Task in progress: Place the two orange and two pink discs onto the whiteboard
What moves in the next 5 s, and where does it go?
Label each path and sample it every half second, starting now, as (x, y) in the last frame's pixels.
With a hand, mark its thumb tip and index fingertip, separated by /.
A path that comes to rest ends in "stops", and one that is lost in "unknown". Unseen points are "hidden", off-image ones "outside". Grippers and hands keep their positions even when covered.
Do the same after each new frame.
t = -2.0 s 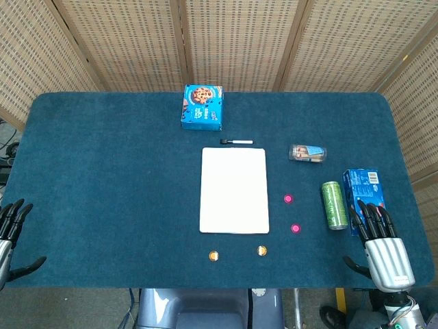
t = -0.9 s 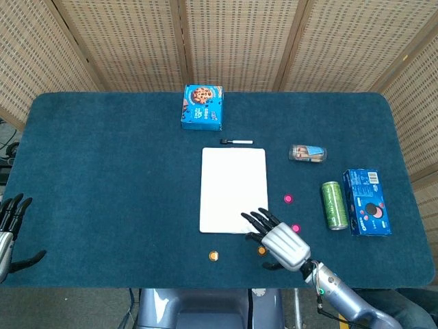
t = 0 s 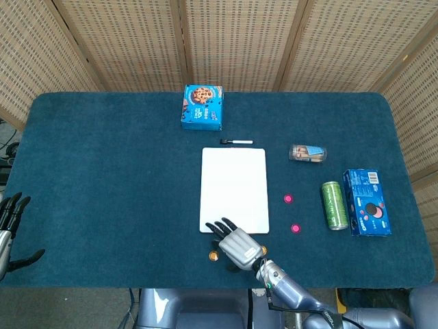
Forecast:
orange disc: (214, 256) (214, 256) (214, 256) (214, 256) (214, 256) (214, 257) (210, 253) (208, 236) (211, 213) stops
left robot hand: (45, 249)/(30, 197) (43, 249)/(29, 196) (43, 249)/(29, 196) (43, 249)/(29, 196) (42, 248)/(27, 195) (42, 248)/(27, 195) (42, 248)/(27, 195) (41, 247)/(26, 194) (40, 245)/(23, 191) (42, 247)/(26, 194) (43, 248)/(28, 195)
right robot hand: (227, 268)/(214, 247) (218, 271)/(204, 249) (221, 266)/(209, 246) (220, 265)/(209, 246) (220, 264)/(209, 247) (219, 263)/(212, 251) (216, 258)/(209, 247) (214, 243)/(204, 223) (217, 223)/(202, 182) (228, 237)/(216, 211) (248, 257)/(237, 235)

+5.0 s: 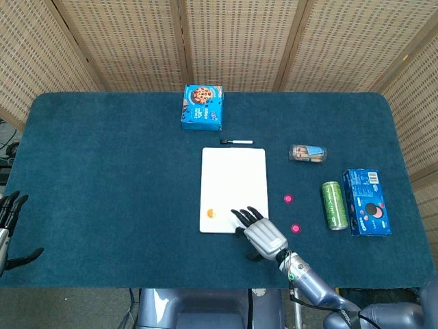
orange disc: hidden (262, 251) (262, 251) (262, 251) (262, 251) (260, 247) (252, 230) (244, 216) stops
right robot hand: (248, 257)/(237, 235) (255, 258)/(247, 240) (260, 258)/(252, 243) (264, 257)/(257, 244) (265, 256)/(259, 245) (262, 253)/(258, 242) (254, 236)/(249, 224) (247, 224)/(240, 205) (257, 229)/(248, 203) (282, 236)/(275, 215) (292, 235)/(288, 218)

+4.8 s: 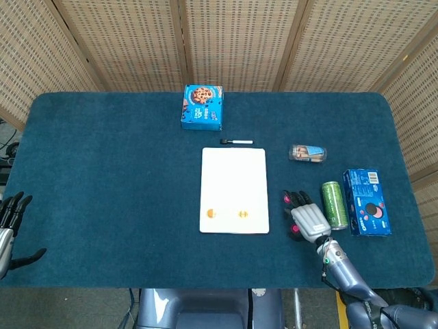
pink disc: (296, 228) (296, 228) (296, 228) (296, 229) (292, 226) (272, 213) (240, 197) (225, 197) stops
left robot hand: (47, 249)/(32, 196) (47, 249)/(33, 196) (47, 249)/(33, 197) (47, 249)/(34, 197) (47, 249)/(34, 196) (46, 247)/(32, 194) (44, 242)/(28, 190) (42, 241)/(25, 188) (42, 241)/(26, 189) (45, 243)/(31, 191) (47, 243)/(32, 191)
right robot hand: (291, 234)/(287, 217) (293, 235)/(289, 219) (294, 236)/(292, 222) (295, 235)/(292, 222) (292, 232)/(289, 219) (273, 220)/(269, 207) (239, 203)/(236, 192) (225, 203)/(221, 188) (235, 206)/(224, 173) (273, 206)/(268, 183) (287, 206)/(282, 183)

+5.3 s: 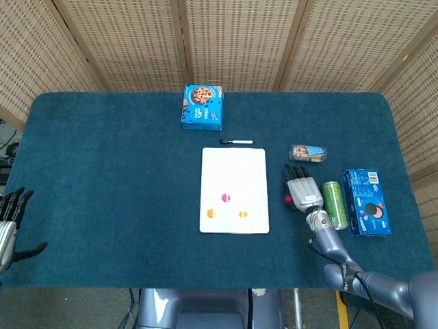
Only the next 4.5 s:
pink disc: (288, 199) (288, 199) (288, 199) (286, 200) (279, 199) (262, 195) (253, 195) stops
right robot hand: (289, 206)/(285, 188) (292, 206)/(288, 191) (290, 205)/(288, 193) (288, 206)/(286, 194) (282, 205)/(280, 192) (263, 202)/(261, 189) (254, 202)/(252, 189) (256, 202)/(253, 189) (266, 206)/(262, 186) (292, 215)/(287, 182)

